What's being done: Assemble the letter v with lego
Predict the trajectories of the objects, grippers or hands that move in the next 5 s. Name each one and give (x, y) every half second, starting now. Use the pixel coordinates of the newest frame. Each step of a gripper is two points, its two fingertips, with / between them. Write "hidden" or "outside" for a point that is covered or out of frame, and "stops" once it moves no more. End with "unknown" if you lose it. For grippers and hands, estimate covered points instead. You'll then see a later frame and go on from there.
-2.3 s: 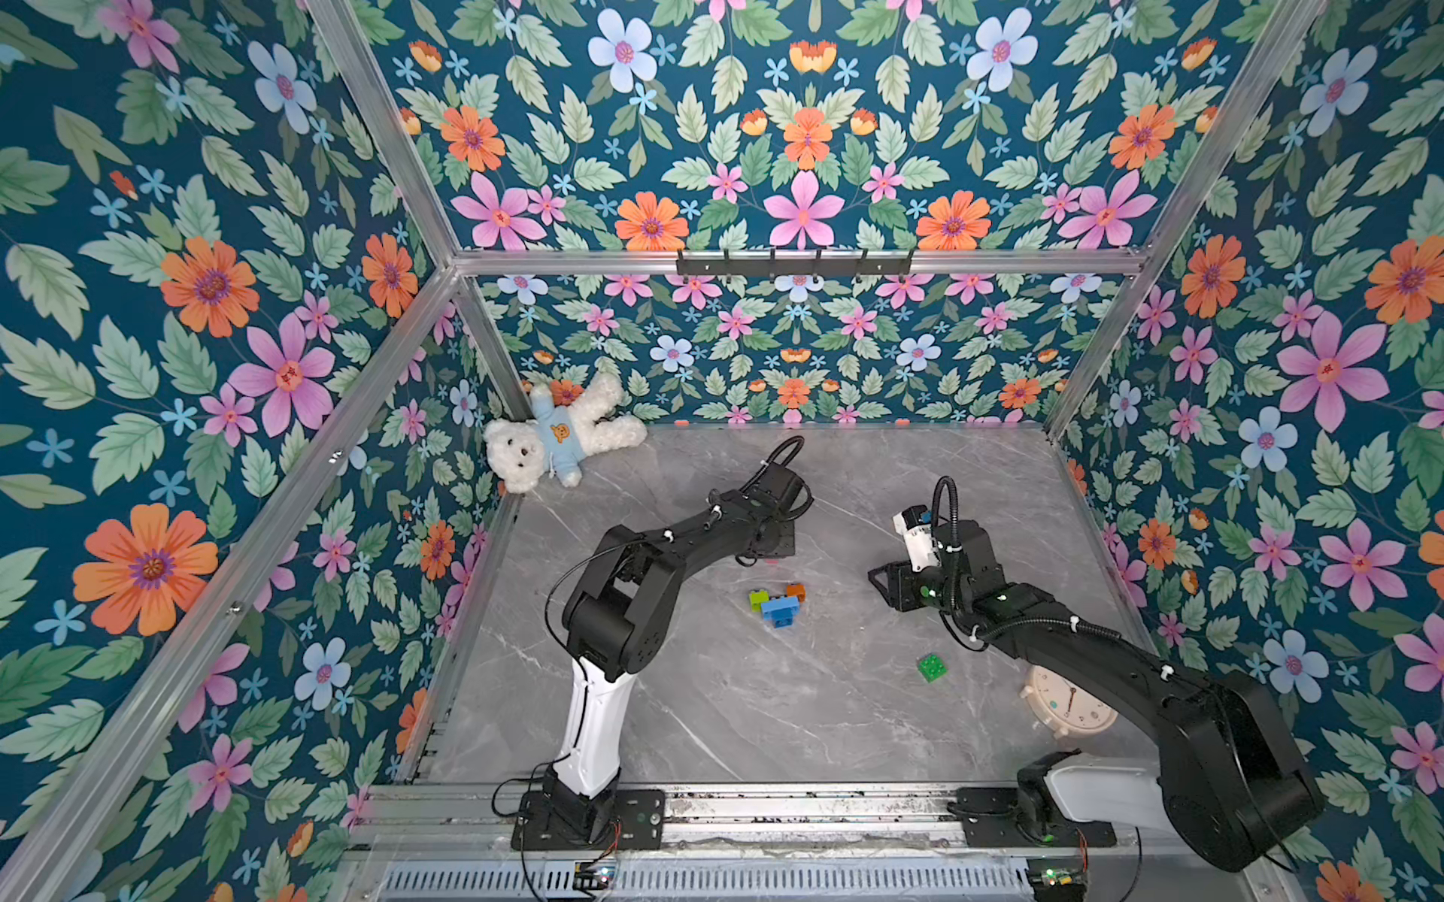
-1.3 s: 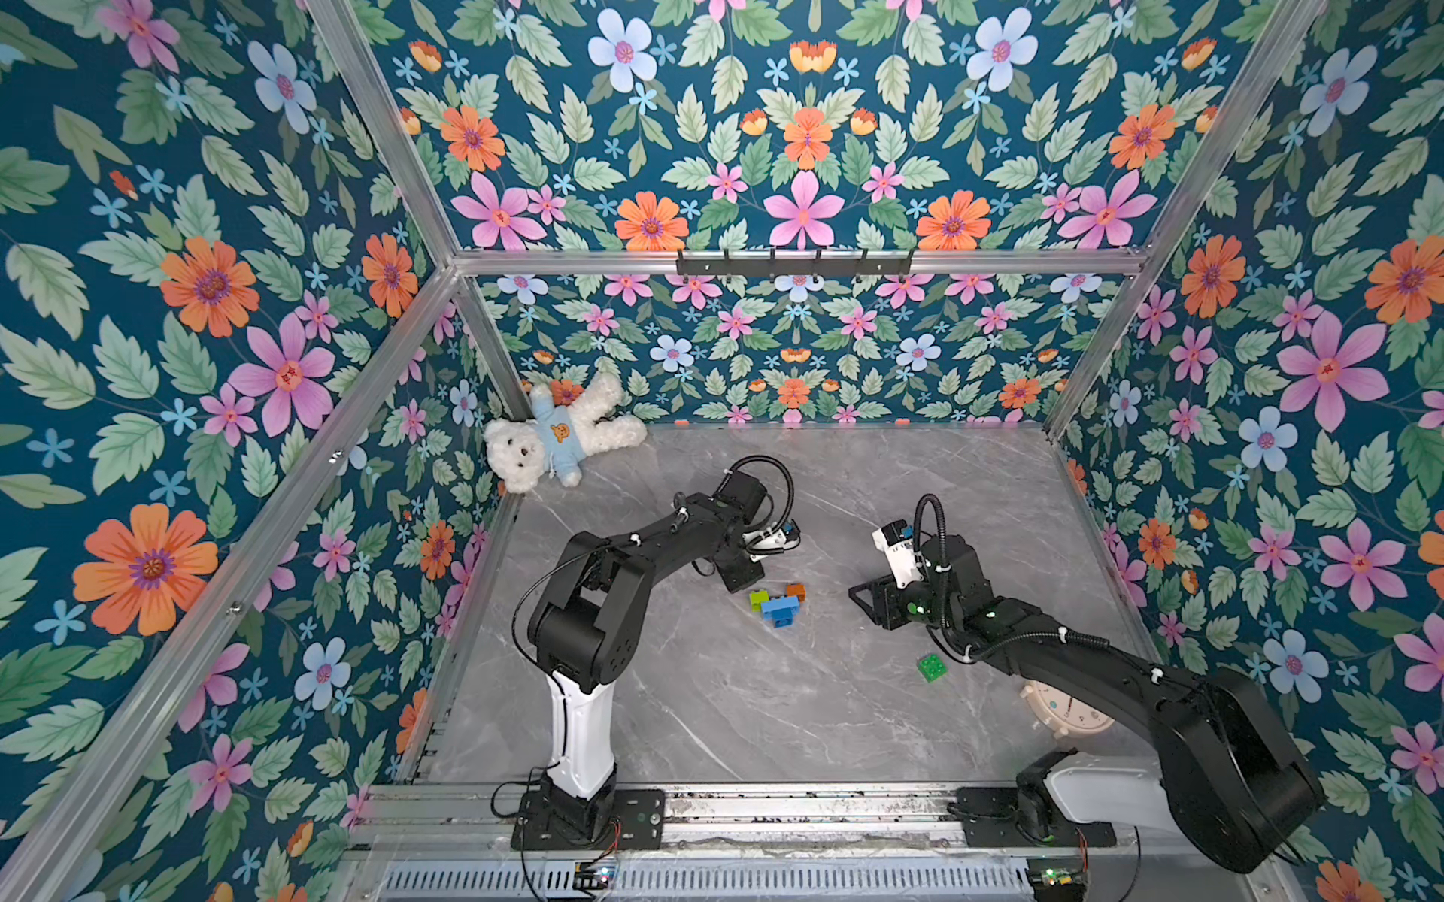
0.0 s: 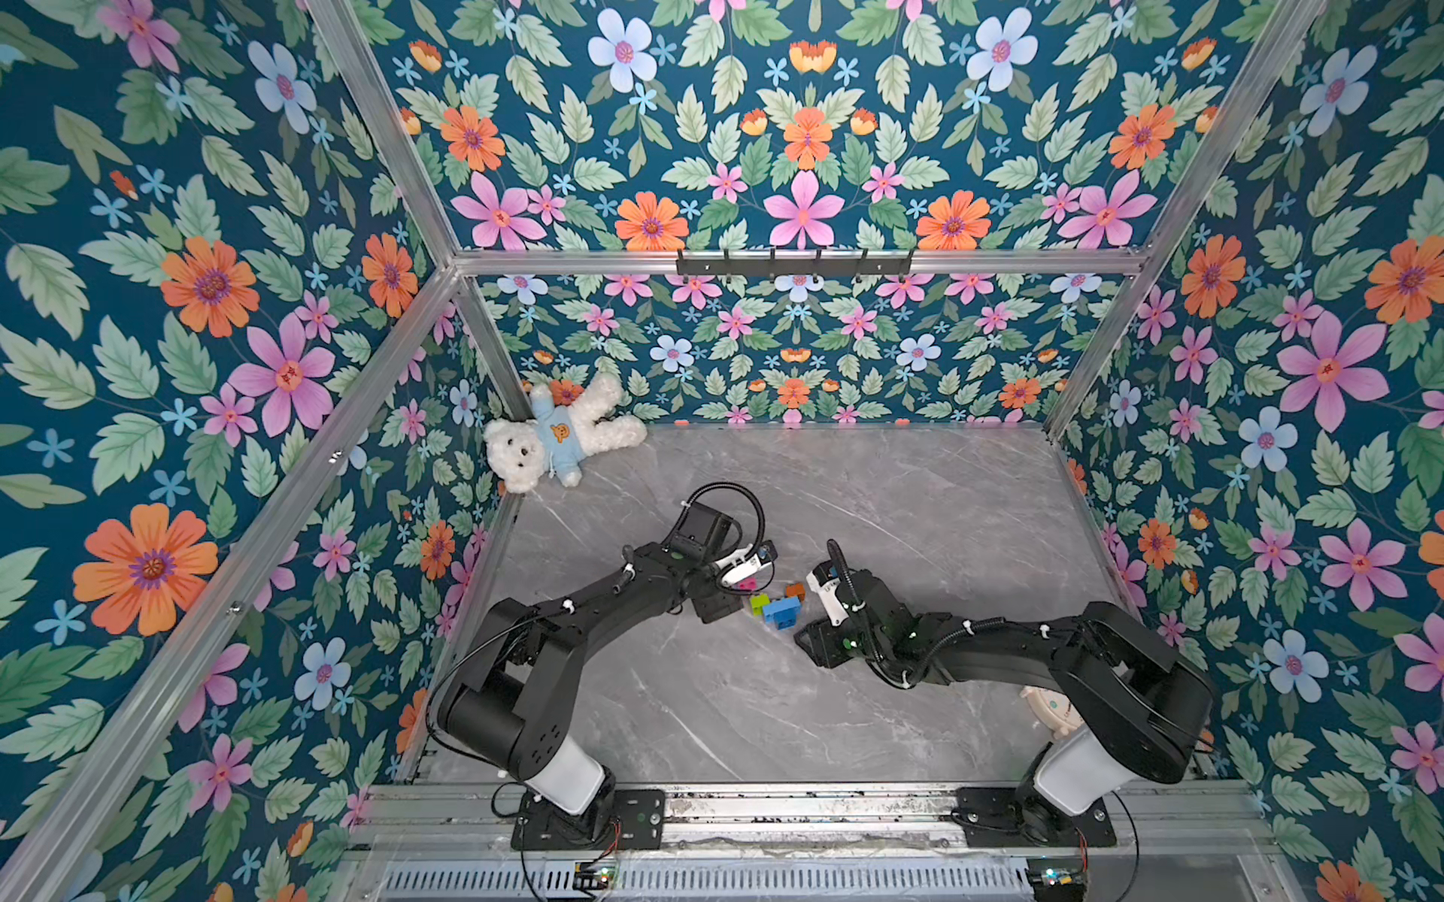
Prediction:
robot's left gripper: (720, 563)/(735, 603) (737, 570)/(747, 611) (737, 571)/(747, 609) (742, 566)/(750, 605) (747, 574)/(754, 610) stops

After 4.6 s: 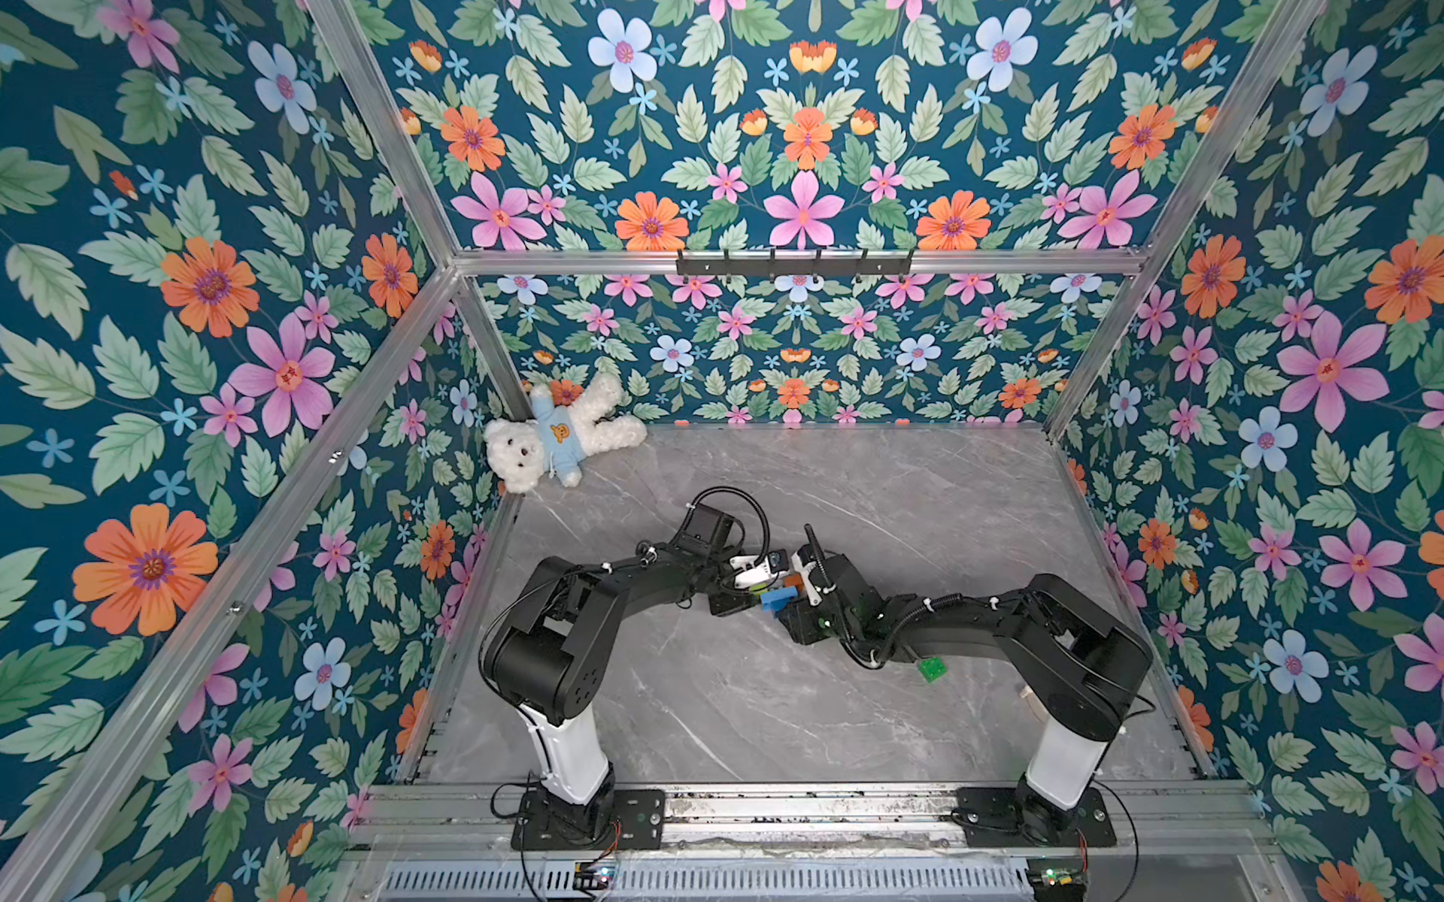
robot's left gripper: (752, 574)/(758, 603) (753, 575)/(758, 602) (754, 576)/(759, 599) (754, 572)/(759, 600) (741, 536)/(763, 584) (763, 536)/(813, 539) (775, 607)/(818, 599) (762, 616)/(790, 609) (737, 612)/(767, 606) (749, 603)/(788, 595) (734, 604)/(763, 598)
robot's right gripper: (781, 616)/(805, 608) (780, 616)/(804, 609) (780, 616)/(804, 609) (784, 620)/(809, 612) (840, 615)/(875, 613) (914, 634)/(954, 649) (904, 635)/(943, 649) stops

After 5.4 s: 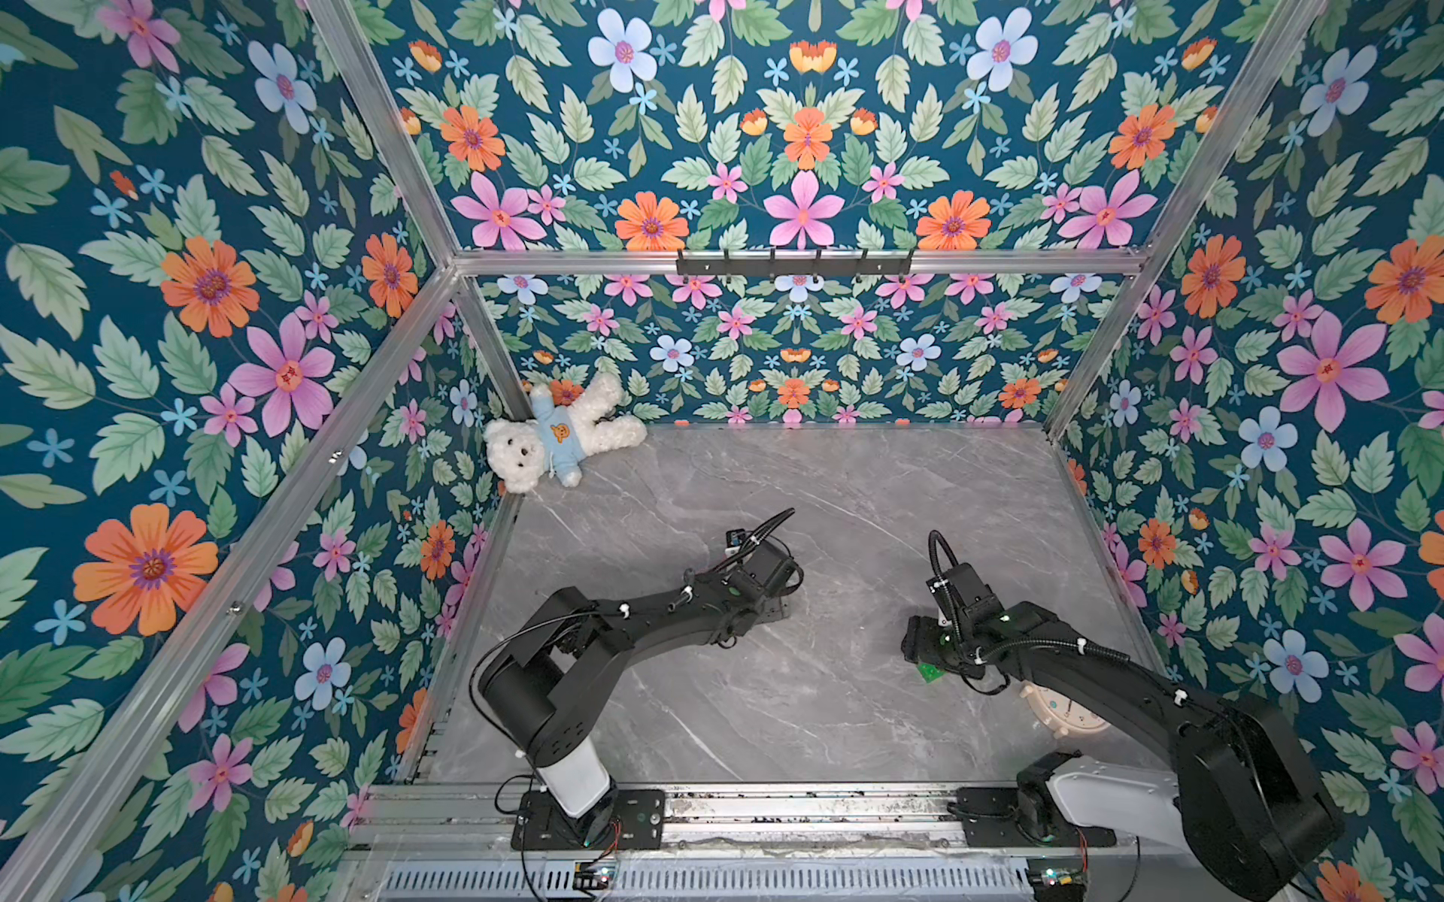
green lego brick: (927, 667) (902, 632) (877, 597) (854, 563) (838, 541) (830, 539) (825, 540) (814, 557) stops
robot's left gripper: (731, 604)/(775, 596) (737, 541)/(783, 539) (758, 546)/(800, 546) (802, 558)/(835, 564) (825, 544)/(852, 551) (830, 542)/(845, 546) (830, 543)/(839, 547) (813, 570)/(822, 579) (808, 556)/(818, 567) (815, 557)/(824, 568) (805, 547)/(832, 579)
robot's right gripper: (902, 648)/(941, 659) (906, 658)/(920, 661) (872, 601)/(887, 604) (845, 548)/(855, 557) (840, 529)/(845, 541) (831, 528)/(835, 539) (829, 527)/(839, 543) (842, 536)/(858, 550) (821, 562)/(833, 571) (812, 556)/(819, 561) (811, 558)/(817, 560)

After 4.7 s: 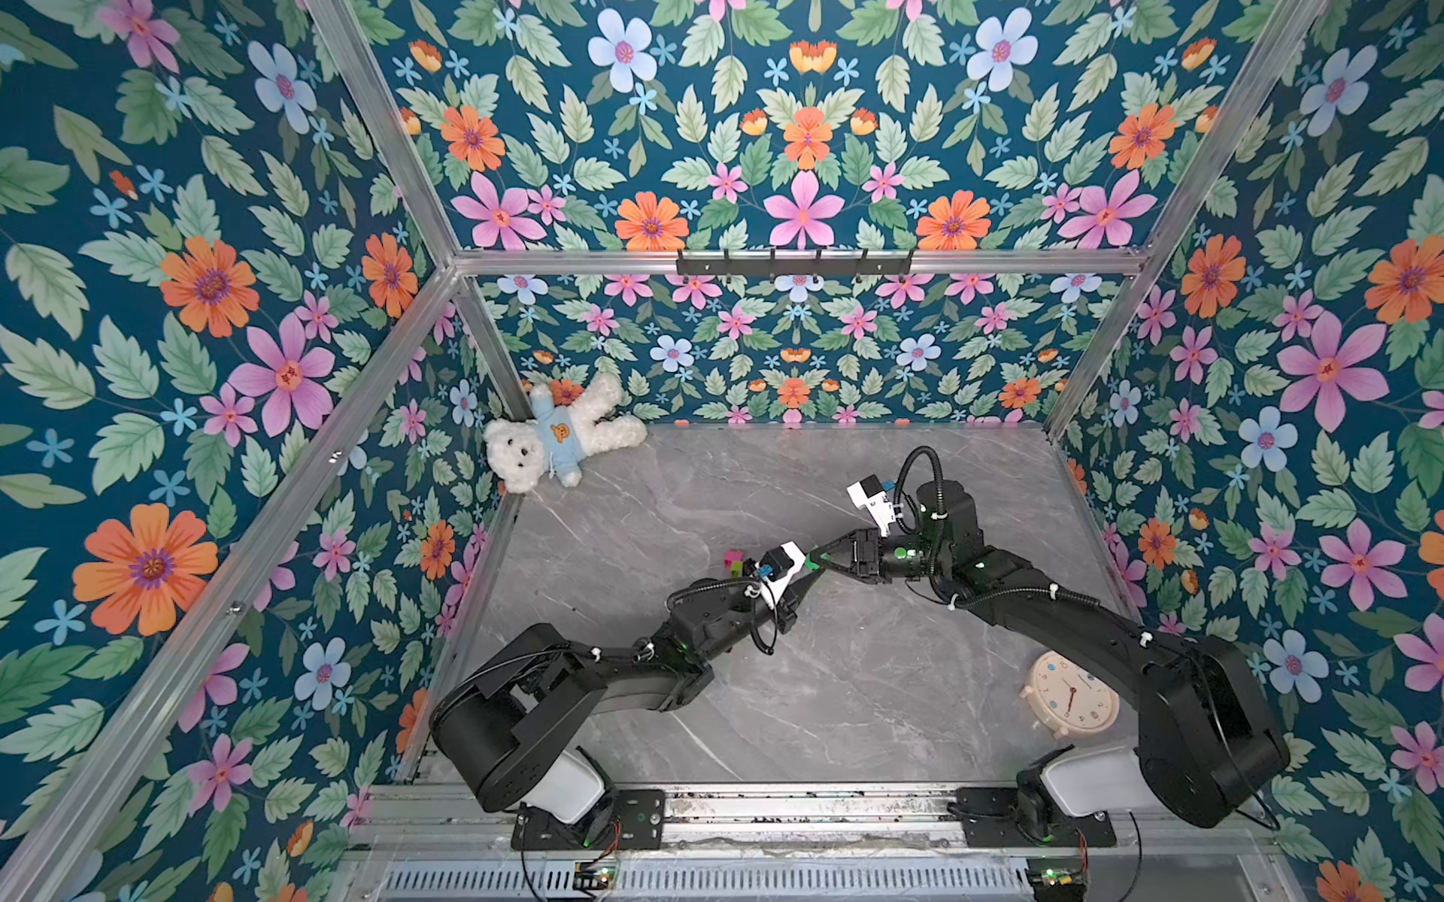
green lego brick: (812, 566) (817, 561) (831, 568) (833, 583) (832, 595) (831, 594) hidden hidden hidden hidden hidden
robot's left gripper: (815, 556)/(824, 567) (794, 538)/(835, 584) (722, 533)/(775, 559) (654, 550)/(705, 536) (658, 566)/(708, 551) (663, 567)/(713, 553) stops
robot's right gripper: (811, 556)/(816, 559) (815, 556)/(822, 557) (832, 566)/(839, 553) (831, 593)/(828, 577) (832, 604)/(827, 588) (835, 602)/(830, 571) (809, 603)/(832, 571) (822, 592)/(860, 584) (820, 601)/(850, 595) (822, 600)/(836, 596) (816, 583)/(826, 576)

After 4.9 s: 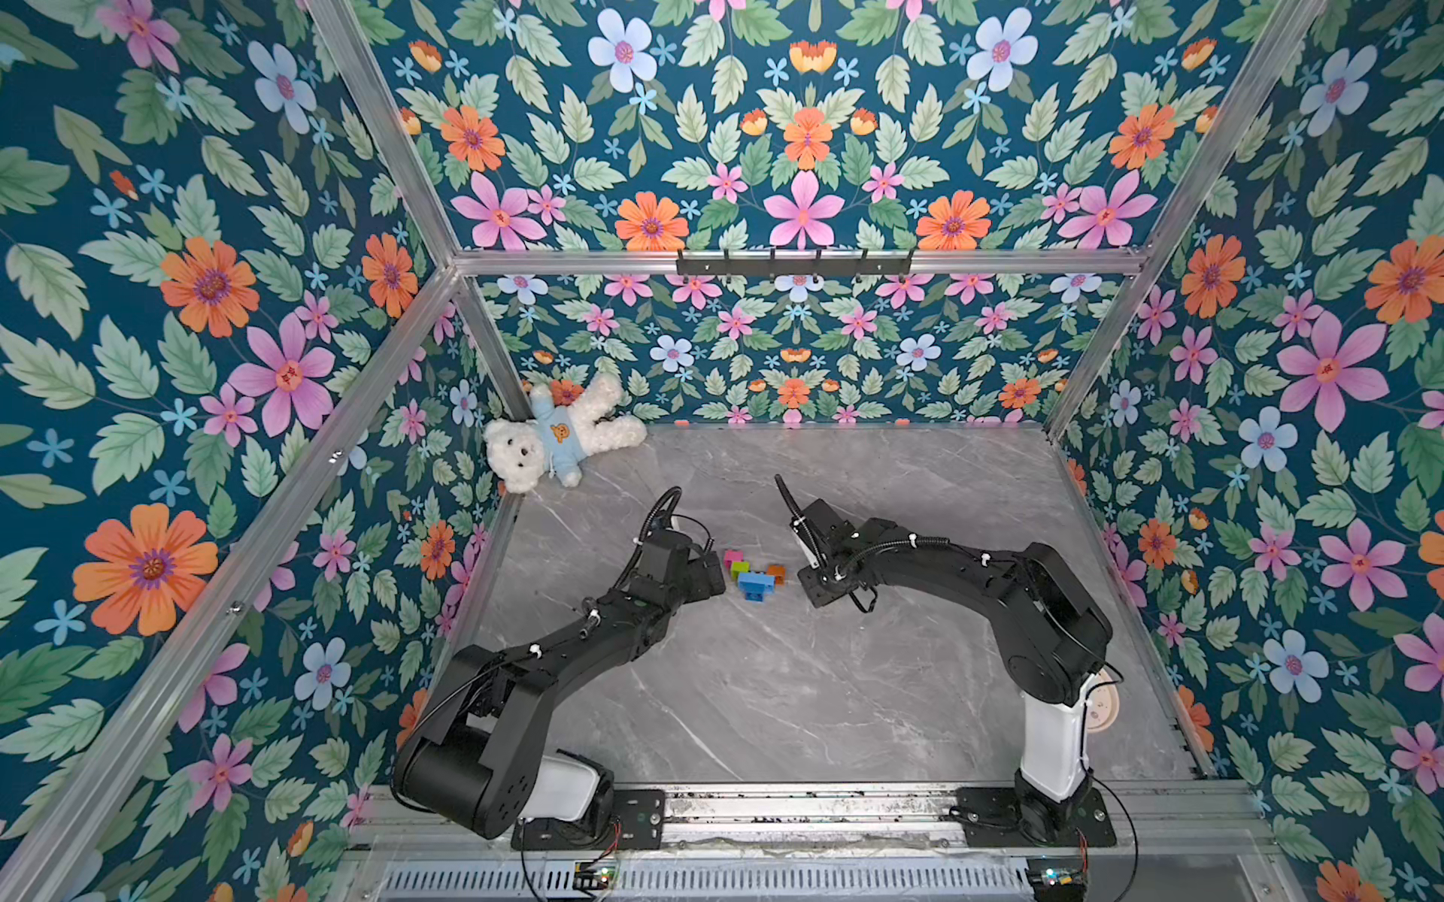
robot's right gripper: (817, 589)/(828, 583) (802, 557)/(808, 547) (793, 563)/(796, 552) (788, 565)/(790, 555) (791, 572)/(794, 550) (795, 589)/(799, 562) (786, 583)/(791, 557) (784, 589)/(787, 563) stops

